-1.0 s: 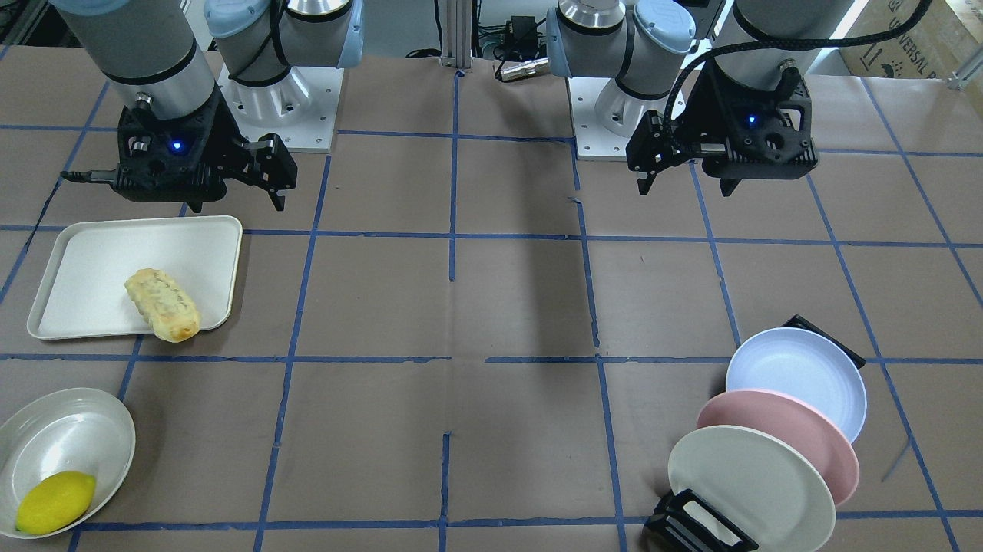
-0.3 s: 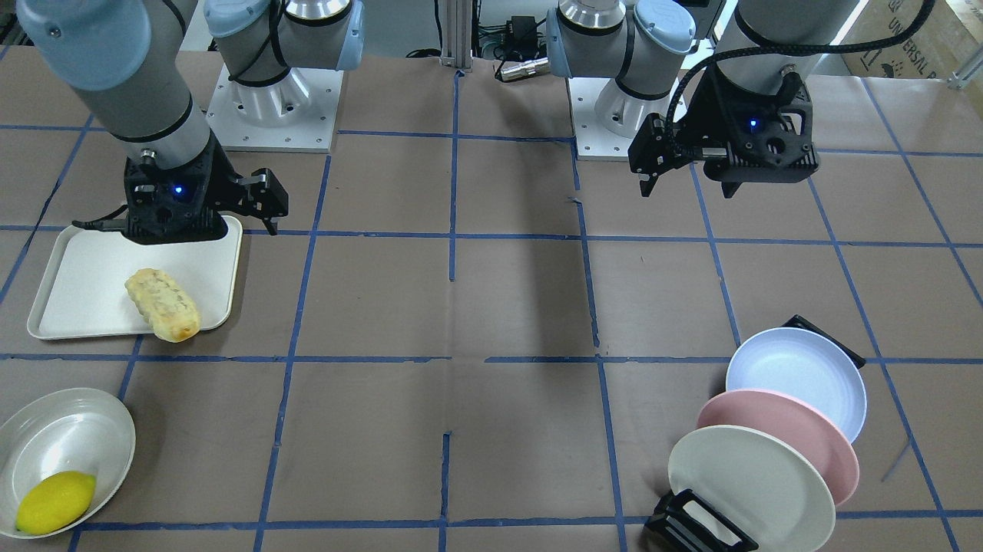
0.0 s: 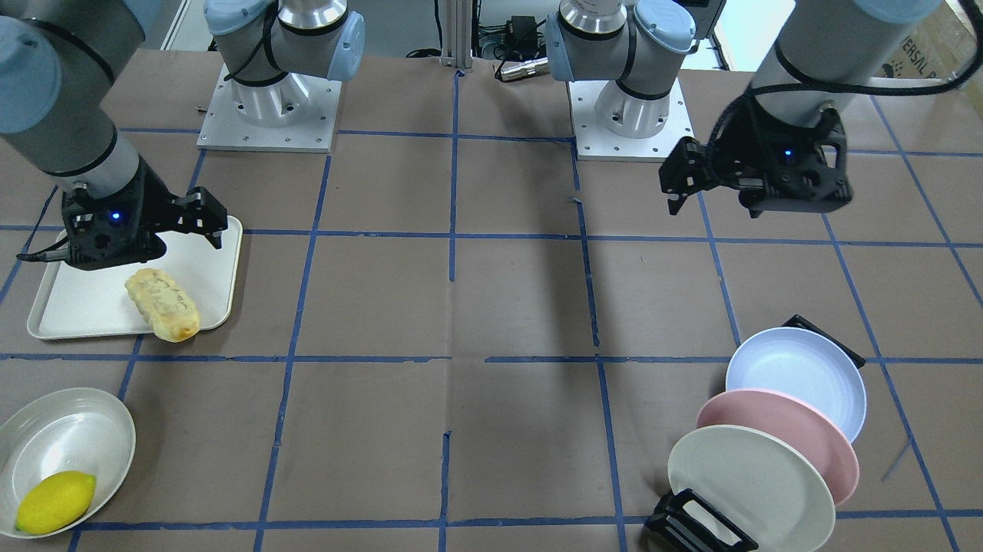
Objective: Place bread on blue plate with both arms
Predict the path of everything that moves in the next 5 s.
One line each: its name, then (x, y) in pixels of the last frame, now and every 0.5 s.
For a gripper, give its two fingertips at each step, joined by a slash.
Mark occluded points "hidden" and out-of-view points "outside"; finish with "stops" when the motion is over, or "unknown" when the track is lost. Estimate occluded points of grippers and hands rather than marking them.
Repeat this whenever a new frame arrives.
yellow bread: (163, 304) (163, 304) (163, 304) (163, 304) (163, 304) (166, 304) (170, 302) (173, 292) (176, 282) (178, 276) (195, 275)
blue plate: (796, 385) (796, 385) (796, 385) (796, 385) (796, 385) (796, 382) (788, 372) (731, 329) (675, 285) (600, 271) (516, 300)
robot's left gripper: (747, 212)/(674, 210) (864, 288)/(795, 279) (918, 362)/(862, 349) (892, 386)/(845, 374) (871, 391)/(832, 381) (851, 392)/(837, 388) (858, 383)/(854, 382) (855, 338)/(852, 337) (774, 283)/(770, 282) (659, 271)/(655, 270) (565, 308)/(561, 307)
robot's right gripper: (222, 245)/(154, 256) (179, 278)/(117, 308) (162, 302)/(104, 338) (171, 295)/(116, 327) (187, 281)/(133, 308) (176, 292)/(155, 301) (159, 290)/(155, 291) (165, 275)/(161, 276) (171, 265)/(167, 267) stops

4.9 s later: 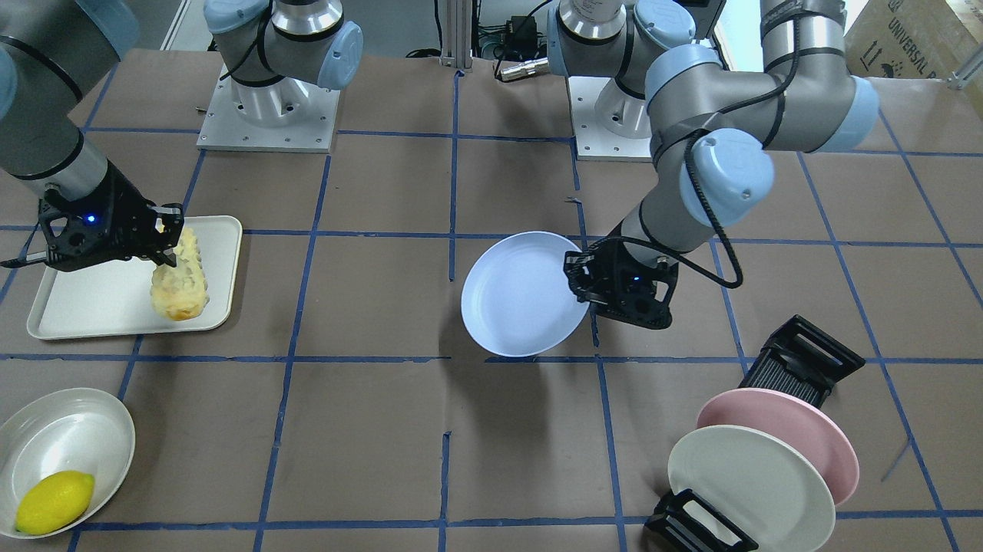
yellow bread: (178, 276) (239, 272) (300, 268) (371, 276) (402, 299) (411, 328) (419, 350) (423, 345) stops
blue plate: (525, 293) (490, 320) (455, 347) (447, 353) stops
robot's left gripper: (587, 297)/(583, 296) (523, 328)/(519, 327) (504, 342)/(500, 341) (573, 339)/(530, 332) (659, 277)/(594, 274) (694, 234)/(623, 233) (707, 232)/(636, 232) stops
robot's right gripper: (172, 264)/(169, 265) (181, 263)/(177, 265) (275, 251)/(271, 253) (359, 255)/(356, 257) (422, 287)/(418, 290) (438, 302)/(431, 307) (448, 315)/(437, 323) (448, 299)/(402, 330) (362, 270)/(301, 297) (299, 256)/(228, 274) (279, 242)/(204, 256)

